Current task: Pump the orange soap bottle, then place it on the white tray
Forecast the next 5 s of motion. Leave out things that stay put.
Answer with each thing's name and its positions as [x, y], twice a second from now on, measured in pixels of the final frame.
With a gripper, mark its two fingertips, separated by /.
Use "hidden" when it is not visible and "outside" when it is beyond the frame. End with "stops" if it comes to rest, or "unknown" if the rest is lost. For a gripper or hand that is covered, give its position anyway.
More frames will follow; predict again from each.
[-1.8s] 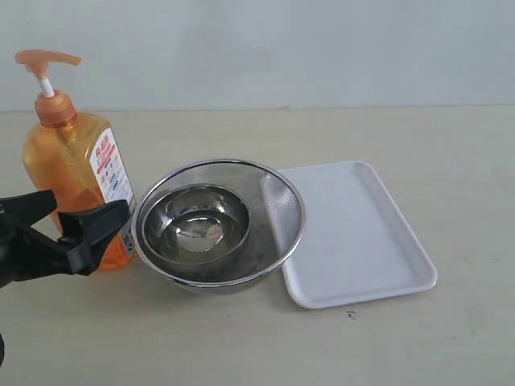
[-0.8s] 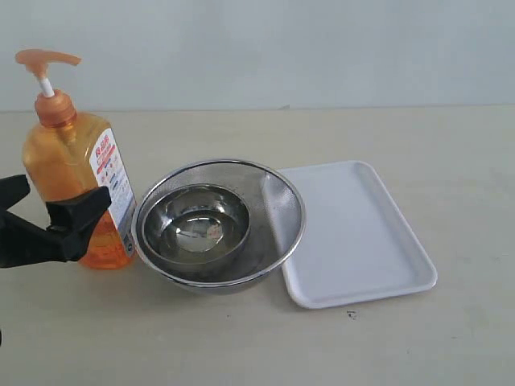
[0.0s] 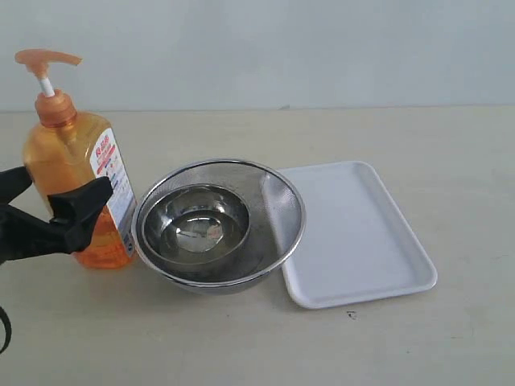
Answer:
orange soap pump bottle: [80, 174] [85, 172] [85, 172] [85, 172] [85, 172] [85, 172] [85, 172] [88, 170] [89, 168] [77, 177] [74, 185]
robot's left gripper: [34, 172]/[109, 183] [45, 159]/[119, 172] [47, 151]/[122, 162] [51, 135]/[125, 144] [62, 144]/[134, 156] [61, 141]/[135, 157] [62, 143]/[135, 155] [68, 148]/[138, 160] [74, 148]/[122, 156] [64, 152]/[114, 163] [41, 166]/[94, 185]

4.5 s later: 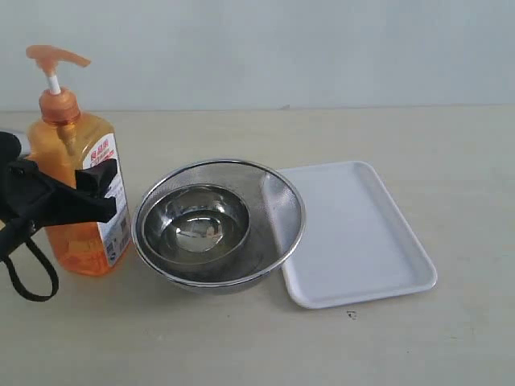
orange soap pump bottle: [77, 177] [74, 185] [71, 193] [68, 201] [68, 201] [68, 202] [69, 202] [71, 203] stops
robot's left gripper: [64, 152]/[114, 163] [41, 166]/[94, 185] [60, 166]/[108, 197] [61, 167]/[109, 198] [61, 167]/[108, 199] [61, 167]/[108, 199] [61, 167]/[108, 199] [71, 168]/[116, 203] stops
robot's right gripper: outside outside outside outside outside outside [392, 49]/[392, 49] [302, 57]/[302, 57] [186, 115]/[186, 115] [100, 146]/[100, 146] [126, 111]/[126, 111]

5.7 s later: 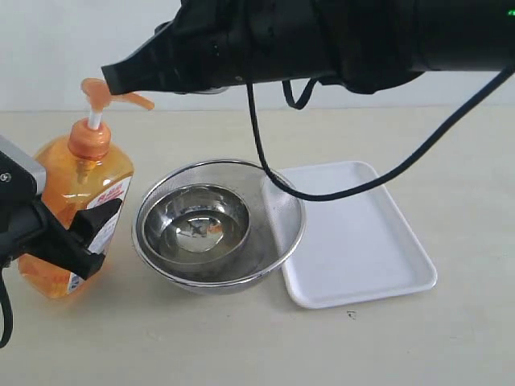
orange soap pump bottle: [74, 203] [75, 203] [75, 203] [72, 197] [67, 188] [75, 184] [86, 185] stops
robot's left gripper: [70, 167]/[116, 201] [70, 167]/[116, 201] [71, 167]/[116, 203] [70, 165]/[113, 203] [57, 157]/[105, 188] [77, 156]/[121, 191] [86, 151]/[127, 188] stops
robot's right gripper: [142, 63]/[142, 63] [124, 87]/[124, 87] [130, 63]/[130, 63] [117, 30]/[117, 30] [123, 35]/[123, 35] [130, 61]/[130, 61] [143, 61]/[143, 61] [133, 73]/[133, 73] [130, 89]/[130, 89] [121, 114]/[121, 114] [118, 117]/[118, 117]

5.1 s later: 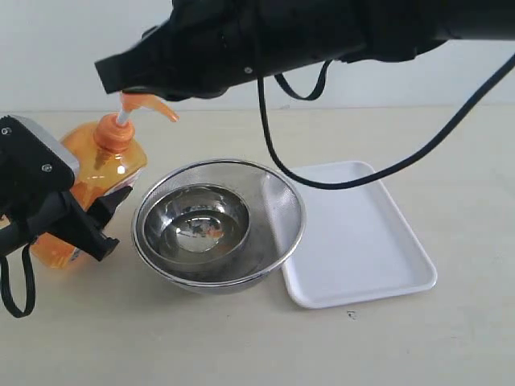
robot's right gripper: [117, 82]/[117, 82] [140, 77]/[140, 77] [132, 70]/[132, 70] [116, 83]/[116, 83] [114, 86]/[114, 86] [112, 96]/[112, 96] [111, 103]/[111, 103] [108, 74]/[108, 74] [128, 77]/[128, 77] [130, 97]/[130, 97] [132, 110]/[132, 110]

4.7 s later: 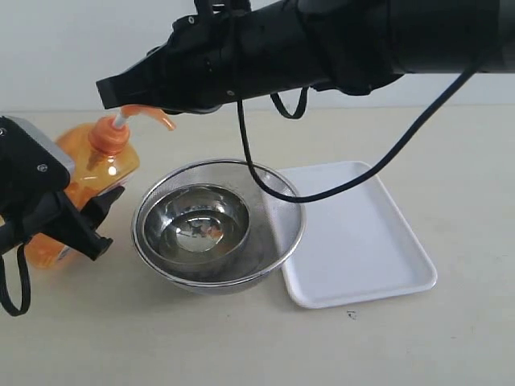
robot's left gripper: [83, 153]/[124, 190] [81, 154]/[122, 191] [81, 157]/[121, 194] [82, 154]/[124, 189] [74, 150]/[120, 181] [73, 149]/[119, 178] stops
robot's right gripper: [131, 105]/[131, 105] [132, 112]/[132, 112] [137, 118]/[137, 118] [131, 81]/[131, 81] [252, 68]/[252, 68] [341, 96]/[341, 96] [322, 145]/[322, 145] outside outside outside outside

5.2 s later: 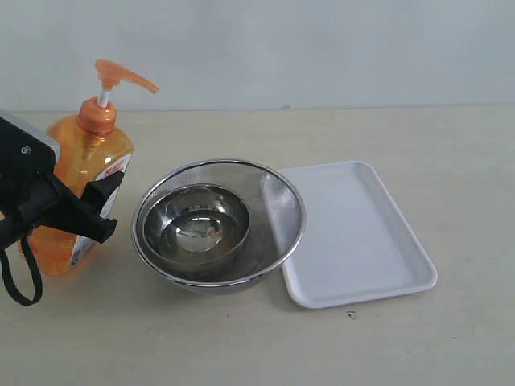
orange soap pump bottle: [76, 180] [76, 180] [76, 180] [76, 180] [76, 180] [76, 180] [74, 178] [72, 176] [70, 174] [65, 168] [67, 97]
robot's left gripper: [72, 148]/[119, 176] [72, 148]/[119, 176] [72, 148]/[119, 176] [72, 148]/[119, 176] [72, 148]/[119, 176] [72, 148]/[119, 176] [72, 148]/[119, 176] [63, 150]/[113, 163] [61, 146]/[111, 156] [47, 142]/[100, 152] [37, 64]/[94, 73]

